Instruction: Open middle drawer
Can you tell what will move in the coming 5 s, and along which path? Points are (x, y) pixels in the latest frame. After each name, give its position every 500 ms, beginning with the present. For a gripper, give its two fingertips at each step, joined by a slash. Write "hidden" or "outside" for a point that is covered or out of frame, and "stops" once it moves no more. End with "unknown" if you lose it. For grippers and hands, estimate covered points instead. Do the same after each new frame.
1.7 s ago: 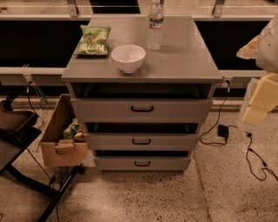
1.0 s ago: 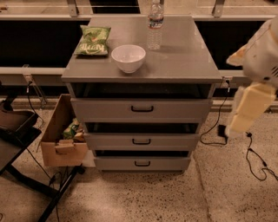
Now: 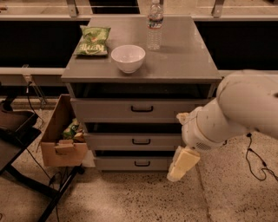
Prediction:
gray drawer with black handle: (142, 138) (142, 138) (142, 138) (142, 138) (142, 138) (142, 138) (142, 138) (142, 138) (142, 139) (142, 141) (142, 144)
robot gripper: (172, 178)/(178, 116) (164, 174)/(171, 117) (159, 175)/(165, 119) (158, 178)/(162, 126) (162, 174)/(165, 129) (166, 167)/(168, 128) (169, 160)/(169, 126) (169, 163)/(169, 129) (169, 161)/(170, 133) (169, 156)/(171, 136) (169, 157)/(171, 140)

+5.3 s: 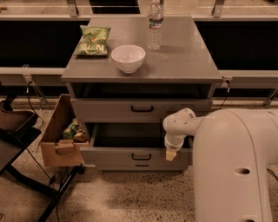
gray drawer with black handle: (142, 146) (142, 149) (142, 150) (142, 151) (142, 153) (142, 157) (142, 159) stops
robot gripper: (169, 159)/(172, 143) (168, 170)/(171, 145) (167, 173)/(171, 143) (168, 182)/(173, 151) (170, 183)/(175, 159) (169, 184)/(173, 165) (169, 184)/(173, 169) (169, 184)/(173, 169) (168, 192)/(172, 169) (167, 201)/(172, 170) (167, 207)/(172, 173)

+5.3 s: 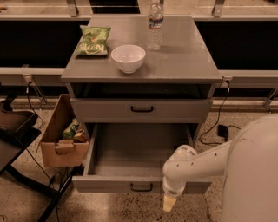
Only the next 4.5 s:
gray drawer with black handle: (142, 160) (142, 163) (142, 166) (142, 169) (142, 171) (142, 172) (142, 172) (142, 174) stops
robot gripper: (166, 210)/(172, 175) (168, 204)/(172, 179) (169, 199)/(172, 184) (169, 204)/(172, 189) (169, 208)/(172, 192) (169, 210)/(172, 194) (169, 211)/(172, 194) (167, 219)/(171, 195) (168, 220)/(172, 190) (169, 220)/(173, 185)

